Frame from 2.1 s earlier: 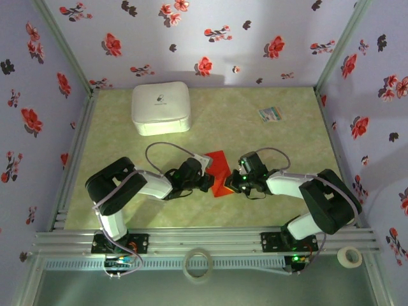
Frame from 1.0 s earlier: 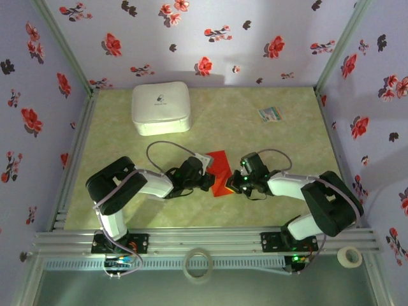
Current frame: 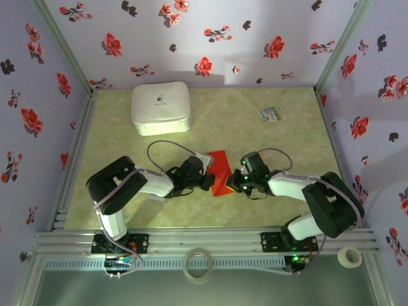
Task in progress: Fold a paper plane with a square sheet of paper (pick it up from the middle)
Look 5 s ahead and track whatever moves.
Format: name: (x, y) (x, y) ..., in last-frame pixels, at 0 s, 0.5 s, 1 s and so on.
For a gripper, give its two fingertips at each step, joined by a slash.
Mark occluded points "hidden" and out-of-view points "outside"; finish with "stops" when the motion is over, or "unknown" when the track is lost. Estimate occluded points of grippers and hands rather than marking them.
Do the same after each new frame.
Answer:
robot's right gripper: (227, 184)/(227, 184) (219, 176)/(219, 176) (220, 180)/(220, 181) (222, 173)/(222, 173) (225, 175)/(225, 175) (228, 173)/(229, 173) (228, 169)/(228, 169) (231, 170)/(231, 170) (223, 172)/(223, 173) (224, 177)/(224, 177) (224, 177)/(224, 177)

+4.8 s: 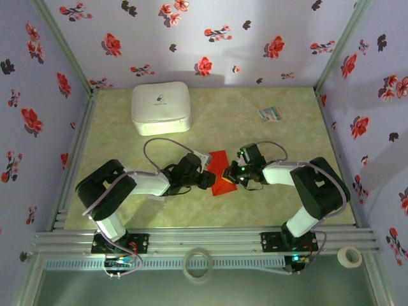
robot's left gripper: (210, 176)/(215, 177) (221, 176)/(221, 176) (223, 185)/(223, 185) (221, 186)/(221, 186) (220, 189)/(220, 189) (218, 191)/(218, 191) (216, 194)/(216, 194) (214, 196)/(214, 196) (218, 186)/(218, 186) (215, 191)/(215, 191) (214, 191)/(214, 191)

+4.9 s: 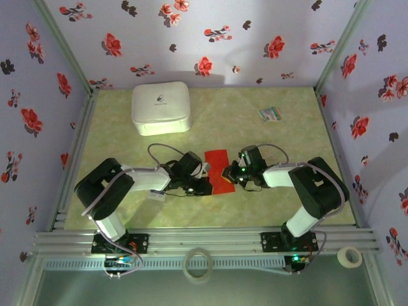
robot's left gripper: (212, 193)/(212, 193) (218, 184)/(219, 184) (217, 185)/(217, 185) (217, 185)/(217, 185) (217, 185)/(217, 185) (217, 185)/(217, 185) (217, 186)/(217, 186) (221, 181)/(221, 181) (220, 185)/(220, 185) (214, 192)/(214, 192) (224, 180)/(224, 180)
robot's right gripper: (223, 175)/(223, 176) (223, 175)/(223, 175) (224, 175)/(224, 176) (221, 175)/(221, 175) (226, 172)/(226, 173) (233, 167)/(234, 167) (225, 173)/(225, 173) stops

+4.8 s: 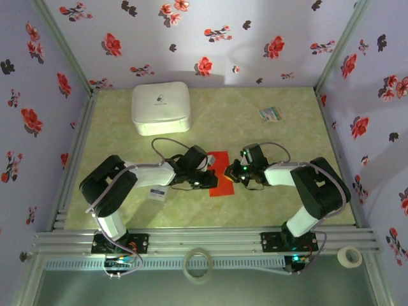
robot's left gripper: (218, 186)/(218, 186) (222, 184)/(222, 184) (215, 195)/(215, 195) (212, 191)/(212, 191) (217, 170)/(217, 170) (214, 178)/(214, 178) stops
robot's right gripper: (226, 174)/(226, 174) (226, 174)/(226, 174) (226, 174)/(226, 174) (223, 172)/(226, 174) (231, 176)/(238, 181) (230, 183)/(237, 189) (227, 187)/(235, 192) (222, 180)/(230, 185) (223, 172)/(229, 177) (225, 170)/(228, 172) (227, 170)/(227, 170)

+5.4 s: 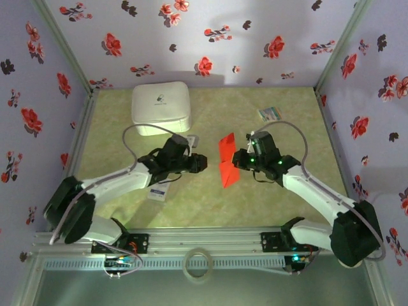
red paper sheet: (229, 161) (251, 161) (237, 166) (227, 171) (221, 173) stops
robot's left gripper: (201, 162)/(207, 162) (165, 158)/(186, 159) (142, 164)/(164, 160) (143, 168)/(163, 164) (175, 169)/(184, 168) (196, 173)/(202, 172) (202, 175)/(209, 174) (205, 176)/(210, 174) (206, 176)/(210, 174) (210, 174)/(213, 172) (210, 174)/(214, 172)
robot's right gripper: (234, 159)/(234, 159) (251, 158)/(251, 158) (236, 163)/(237, 163) (203, 174)/(212, 172) (235, 172)/(236, 173) (228, 177)/(228, 177) stops

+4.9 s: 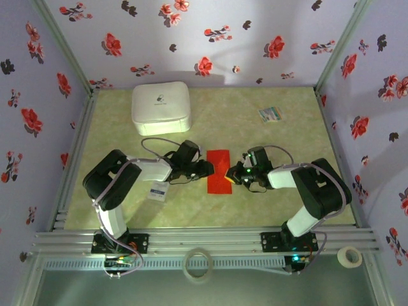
red paper sheet: (219, 171) (220, 171) (217, 171) (214, 170) (212, 169) (212, 169) (212, 169) (211, 171) (210, 178) (210, 182) (210, 183)
robot's left gripper: (209, 174)/(214, 172) (212, 172)/(212, 172) (208, 170)/(208, 170) (205, 169)/(205, 169) (204, 170)/(204, 170) (204, 170)/(204, 170) (204, 169)/(204, 169) (194, 170)/(199, 167) (191, 165)/(195, 164) (206, 161)/(208, 161) (207, 169)/(208, 169)
robot's right gripper: (226, 176)/(226, 176) (226, 176)/(226, 176) (222, 172)/(228, 176) (203, 195)/(214, 184) (206, 192)/(215, 180) (209, 188)/(215, 181) (211, 186)/(213, 184) (214, 185)/(214, 184) (204, 194)/(204, 193) stops

